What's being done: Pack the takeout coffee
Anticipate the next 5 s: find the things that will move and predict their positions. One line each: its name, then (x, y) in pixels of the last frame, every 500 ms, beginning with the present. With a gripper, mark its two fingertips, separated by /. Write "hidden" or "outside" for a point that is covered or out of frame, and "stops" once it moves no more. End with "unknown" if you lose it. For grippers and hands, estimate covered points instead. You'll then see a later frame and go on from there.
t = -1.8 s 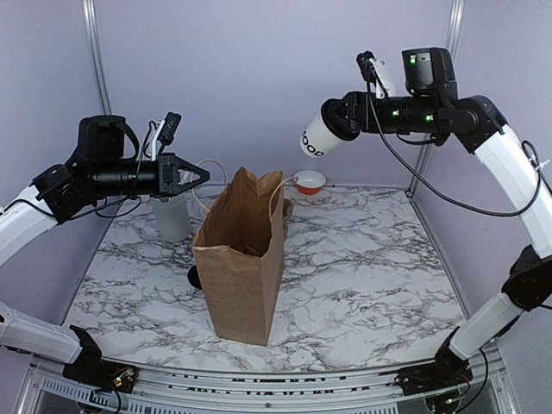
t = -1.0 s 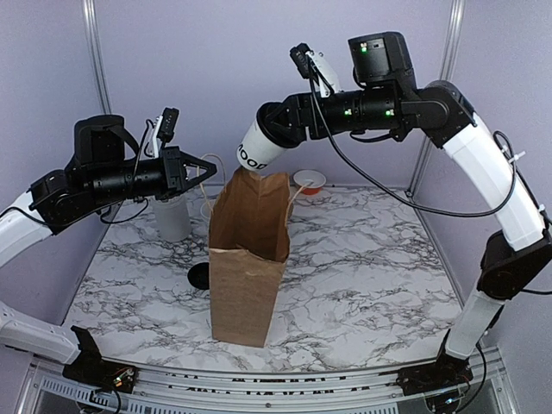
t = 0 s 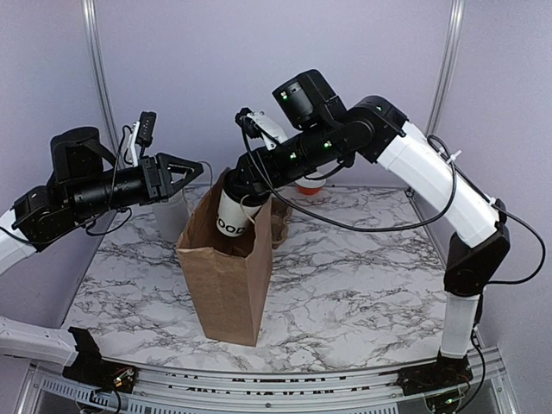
white coffee cup with black lid: (239, 205) (238, 207) (238, 205) (236, 198) (240, 205) (256, 219) (259, 218) (260, 214) (266, 218) (277, 229) (293, 245)
brown paper bag: (228, 260) (227, 260) (227, 260) (229, 260) (242, 262) (267, 263) (269, 264) (276, 267) (291, 268) (298, 265) (298, 264)
robot's left gripper: (193, 173)/(202, 168) (162, 180)/(173, 175) (166, 242)/(180, 239) (187, 282)/(199, 282) (211, 295)/(222, 297) (223, 291)/(234, 294) (222, 291)/(233, 293) (235, 305)/(244, 309) (252, 319)/(261, 324) (261, 310)/(271, 315) (251, 292)/(260, 297)
robot's right gripper: (232, 188)/(256, 179) (229, 189)/(254, 181) (230, 186)/(254, 178) (229, 182)/(253, 175) (232, 188)/(256, 180) (244, 204)/(269, 195) (250, 204)/(275, 194) (246, 195)/(271, 186) (252, 199)/(278, 189) (259, 215)/(285, 205) (274, 235)/(300, 226)

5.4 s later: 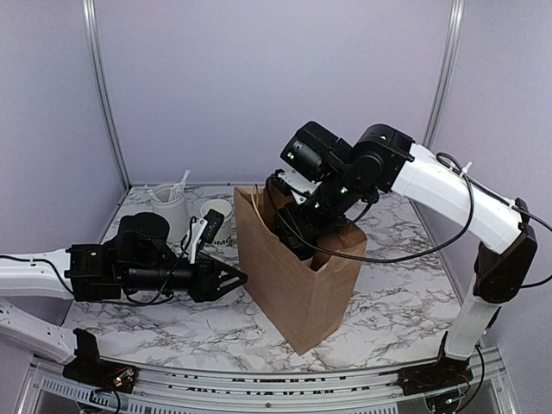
brown paper bag: (298, 264) (299, 263) (299, 263) (300, 263) (302, 262) (303, 261) (304, 261) (305, 261) (304, 263) (312, 262) (311, 261)
robot's left gripper: (237, 273)/(246, 278) (228, 235)/(236, 239) (247, 207)/(254, 212) (260, 194)/(265, 194) (262, 199)/(262, 199) (253, 204)/(253, 204) (242, 200)/(243, 200) (240, 200)/(240, 200) (236, 199)/(236, 199) stops
robot's right gripper: (278, 244)/(304, 235) (283, 257)/(308, 245) (285, 262)/(310, 249) (287, 264)/(311, 250) (292, 258)/(316, 245) (293, 260)/(315, 248) (297, 273)/(319, 259) (297, 275)/(319, 261) (292, 271)/(314, 256) (298, 289)/(320, 275) (296, 288)/(318, 274)

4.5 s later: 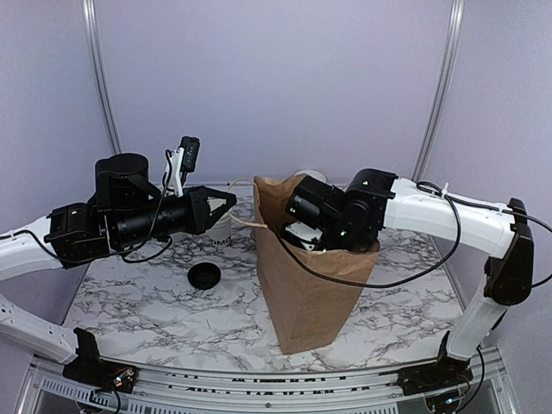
brown paper bag: (312, 262) (311, 261) (310, 260) (310, 260) (313, 256) (315, 255) (319, 253) (323, 251) stops
robot's left gripper: (234, 199)/(234, 199) (234, 199)/(234, 199) (234, 199)/(234, 199) (234, 199)/(234, 199) (236, 201)/(236, 201) (249, 202)/(249, 202) (253, 199)/(253, 199) (258, 197)/(259, 197) (262, 183)/(266, 183) (236, 170)/(247, 169) (158, 168)/(182, 158)
robot's right gripper: (298, 289)/(320, 275) (296, 288)/(318, 274) (290, 285)/(317, 267) (286, 274)/(316, 256) (283, 264)/(314, 246) (276, 251)/(308, 234) (274, 229)/(307, 214) (267, 200)/(301, 189) (272, 145)/(308, 139) (300, 119)/(338, 115) (335, 127)/(369, 126)

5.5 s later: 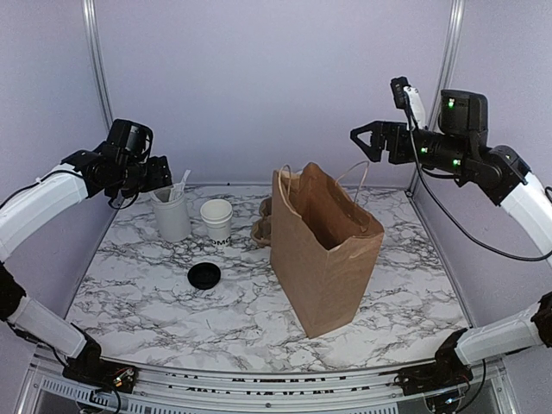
robot's left gripper: (142, 183)/(168, 175) (140, 189)/(156, 184) (147, 194)/(153, 192) (147, 190)/(152, 189) (148, 188)/(150, 187) (147, 187)/(151, 186) (147, 188)/(152, 187) (147, 183)/(154, 182) (151, 181)/(155, 181) (144, 183)/(153, 181) (133, 188)/(141, 185)

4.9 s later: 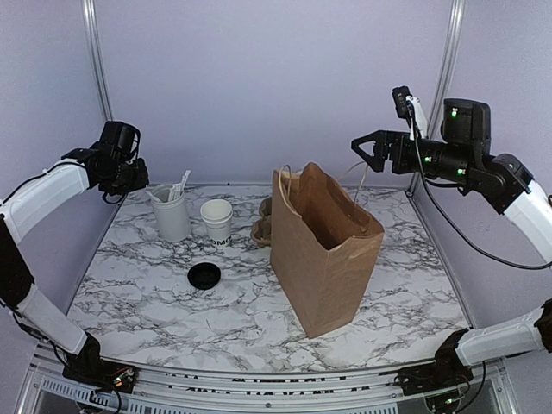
robot's left gripper: (133, 183)/(141, 181) (141, 194)/(147, 191) (145, 195)/(149, 193) (145, 191)/(146, 190) (147, 185)/(147, 185) (149, 176)/(151, 175) (143, 181)/(150, 178) (139, 191)/(145, 188) (142, 191)/(147, 187) stops

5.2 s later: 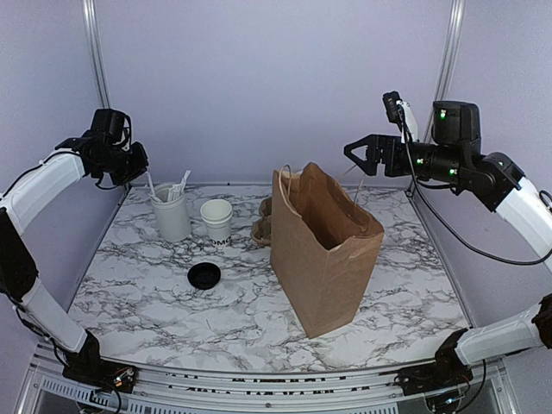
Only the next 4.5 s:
white paper-wrapped straw: (157, 202) (154, 184) (154, 144) (188, 139) (210, 148) (222, 154) (223, 153) (226, 149) (266, 111) (347, 115)
robot's left gripper: (144, 169)/(144, 169) (143, 148)/(143, 148) (145, 107)/(145, 107) (175, 96)/(175, 96) (198, 99)/(198, 99) (210, 104)/(210, 104) (212, 104)/(212, 104) (200, 104)/(223, 87) (182, 98)/(211, 77) (188, 113)/(218, 95)
robot's right gripper: (345, 150)/(373, 150) (348, 140)/(376, 137) (322, 120)/(347, 102) (254, 145)/(284, 114) (206, 139)/(233, 115) (202, 140)/(221, 124) (208, 132)/(211, 129) (212, 125)/(213, 125) (253, 71)/(255, 71) (337, 47)/(339, 47)

